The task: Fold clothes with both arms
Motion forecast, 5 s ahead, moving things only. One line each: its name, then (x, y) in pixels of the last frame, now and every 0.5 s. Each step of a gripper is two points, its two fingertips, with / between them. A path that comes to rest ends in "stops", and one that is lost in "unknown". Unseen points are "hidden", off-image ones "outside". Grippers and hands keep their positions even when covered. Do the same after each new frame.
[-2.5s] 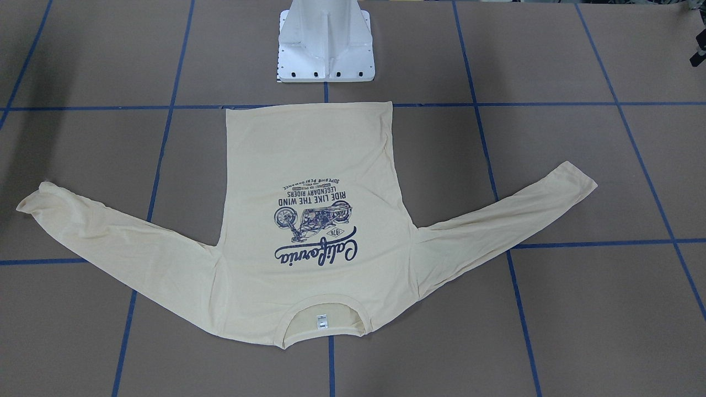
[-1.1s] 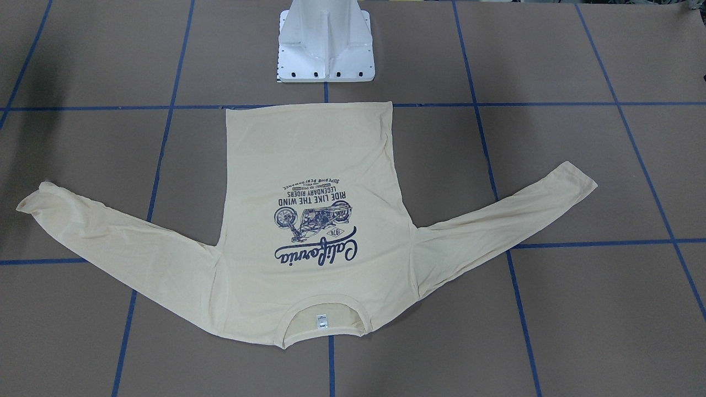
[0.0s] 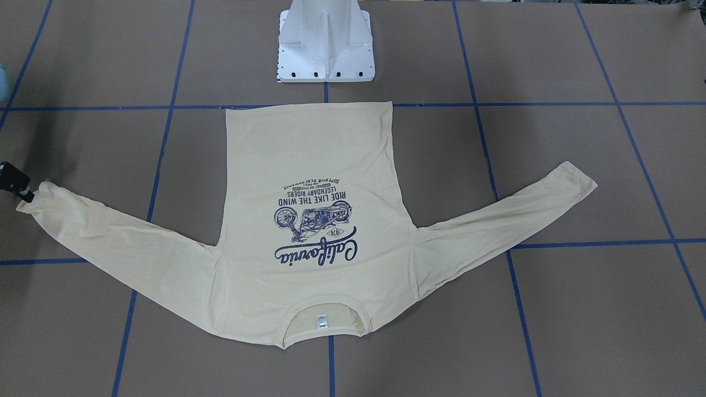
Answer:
cream long-sleeve printed shirt: (308, 234) (308, 234) (308, 234) (309, 234) (313, 235) (321, 236) (328, 233) stops
robot's left gripper: outside outside outside outside outside outside outside outside outside outside (691, 111)/(646, 87)
robot's right gripper: (38, 202)/(3, 205) (41, 205)/(12, 206) (37, 207)/(25, 208) (39, 204)/(39, 204) (80, 208)/(80, 208) (181, 225)/(180, 225) (296, 224)/(296, 224) (397, 240)/(397, 240) (449, 242)/(425, 232) (461, 234)/(411, 215) (350, 201)/(303, 188)

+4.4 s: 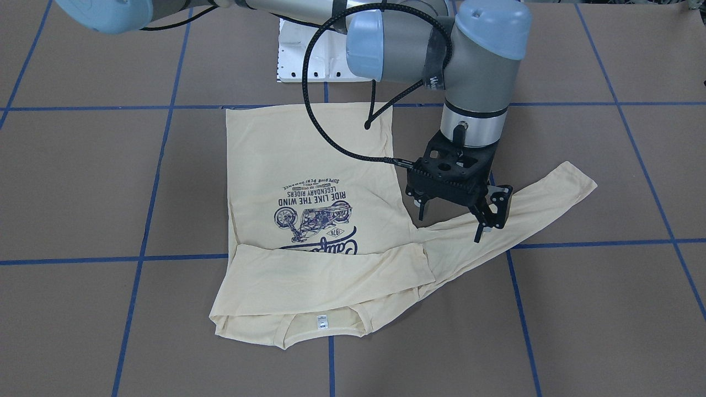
robot's left gripper: outside outside/(670, 86) (653, 124)/(610, 103) (633, 136)/(591, 121) (603, 152)/(565, 139) (584, 160)/(550, 150) (580, 165)/(550, 157) (578, 171)/(550, 162) (578, 170)/(553, 162) (578, 170)/(554, 163) (571, 169)/(560, 166)
robot's right gripper: (472, 238)/(422, 219) (388, 209)/(341, 193) (238, 184)/(189, 178) (113, 168)/(60, 171) (34, 153)/outside (29, 150)/outside stops

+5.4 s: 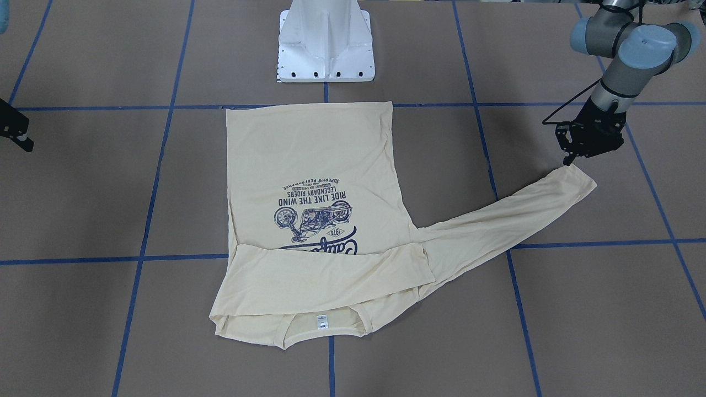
robot's left gripper: (566, 164)/(565, 164) (559, 152)/(558, 152) (495, 159)/(495, 158) (404, 179)/(404, 179) (305, 201)/(304, 201) (253, 212)/(252, 212) (237, 205)/(200, 203) (288, 184)/(241, 176) (368, 138)/(330, 126) (411, 118)/(377, 107) (411, 111)/(381, 105)
robot's right gripper: (30, 149)/outside (30, 149)/outside (29, 150)/outside (29, 150)/outside (30, 150)/outside (30, 150)/outside (36, 152)/outside (108, 155)/(65, 160) (194, 137)/(157, 139) (234, 117)/(200, 118) (236, 117)/(201, 117)

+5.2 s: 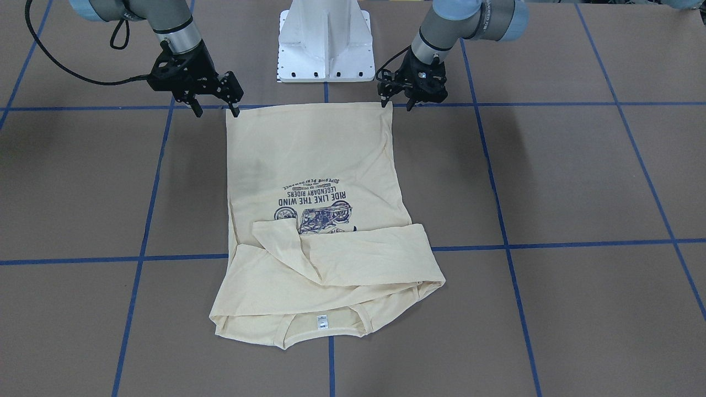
robot's left gripper: (407, 110)/(382, 106) (402, 109)/(384, 107) (397, 104)/(381, 102) (393, 102)/(378, 100) (392, 103)/(378, 101) (389, 104)/(378, 102) (383, 104)/(383, 104) (382, 99)/(382, 99) (378, 94)/(378, 94) (373, 90)/(373, 90) (370, 88)/(369, 88)
robot's right gripper: (235, 117)/(201, 117) (236, 117)/(202, 117) (235, 117)/(201, 117) (236, 117)/(202, 117) (237, 117)/(202, 117) (237, 117)/(203, 117) (237, 117)/(202, 117) (236, 117)/(202, 117) (234, 125)/(203, 122) (228, 129)/(208, 127) (239, 120)/(222, 117)

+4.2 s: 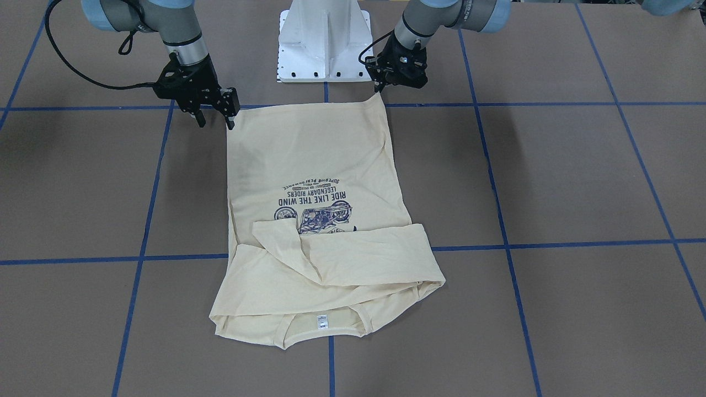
cream long-sleeve printed shirt: (319, 229) (319, 229) (319, 229) (319, 229) (319, 229) (319, 229) (319, 228) (321, 196) (322, 163) (325, 163) (327, 188)
robot's left gripper: (376, 92)/(376, 92) (372, 90)/(371, 89) (369, 88)/(369, 88) (369, 88)/(368, 87) (368, 87)/(368, 87) (367, 84)/(367, 84) (366, 82)/(366, 82) (367, 52)/(367, 52) outside (391, 77)/(391, 77) (423, 131)/(422, 131)
robot's right gripper: (231, 128)/(202, 126) (233, 126)/(216, 123) (241, 117)/(224, 114) (239, 117)/(222, 114) (237, 118)/(221, 115) (236, 118)/(224, 115) (234, 113)/(234, 113) (235, 70)/(234, 70) (240, 19)/(240, 19) (245, 71)/(245, 71) (235, 115)/(235, 115)

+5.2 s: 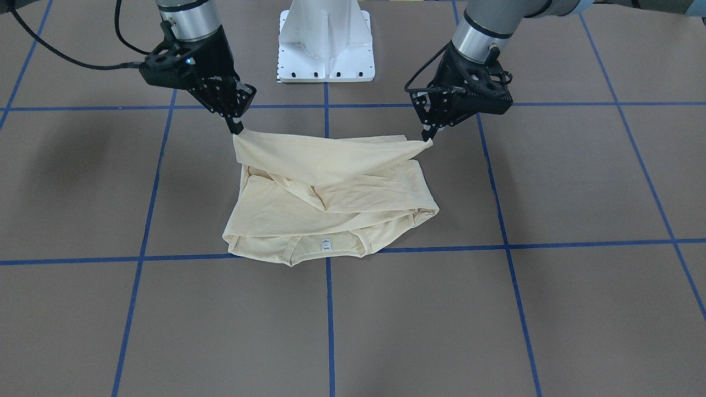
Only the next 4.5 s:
cream long-sleeve printed shirt: (328, 196) (328, 199) (328, 202) (329, 205) (328, 206) (328, 207) (328, 207) (328, 207) (329, 208) (334, 210)
robot's left gripper: (426, 141)/(426, 141) (425, 203)/(424, 203) (433, 236)/(432, 236) (438, 222)/(419, 220) (432, 164)/(396, 154) (411, 143)/(378, 136) (406, 149)/(384, 145) (404, 151)/(386, 148) (397, 152)/(396, 152) (409, 162)/(408, 162)
robot's right gripper: (238, 134)/(238, 134) (241, 192)/(240, 192) (223, 231)/(222, 231) (224, 246)/(216, 243) (237, 245)/(205, 235) (240, 244)/(201, 232) (242, 242)/(203, 231) (243, 241)/(204, 230) (245, 239)/(206, 229) (251, 235)/(212, 225)

